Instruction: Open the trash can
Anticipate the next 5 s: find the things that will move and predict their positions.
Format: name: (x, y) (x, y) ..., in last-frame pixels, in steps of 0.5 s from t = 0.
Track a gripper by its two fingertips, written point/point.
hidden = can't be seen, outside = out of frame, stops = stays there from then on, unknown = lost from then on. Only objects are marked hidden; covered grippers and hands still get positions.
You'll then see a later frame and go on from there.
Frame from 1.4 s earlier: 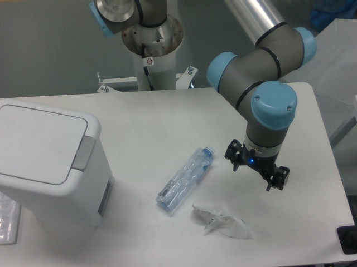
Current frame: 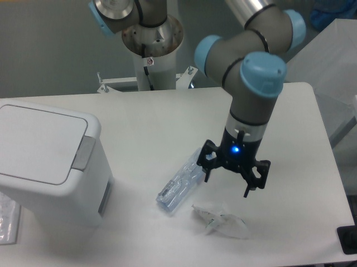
black two-finger gripper: (206, 181)/(245, 197) (170, 171)/(214, 188) (143, 159)/(188, 176) (132, 145)/(177, 161) (115, 139)/(159, 154) (96, 147)/(140, 163) (89, 155)/(133, 172) (88, 157)/(130, 173) (85, 158)/(128, 174) (105, 161)/(155, 176) (181, 184)/(228, 194)

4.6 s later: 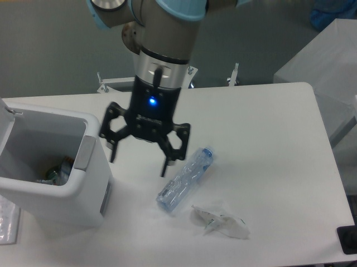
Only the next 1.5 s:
black two-finger gripper: (112, 162)/(162, 176) (200, 191)/(247, 199) (228, 180)/(267, 195) (243, 174)/(279, 192)

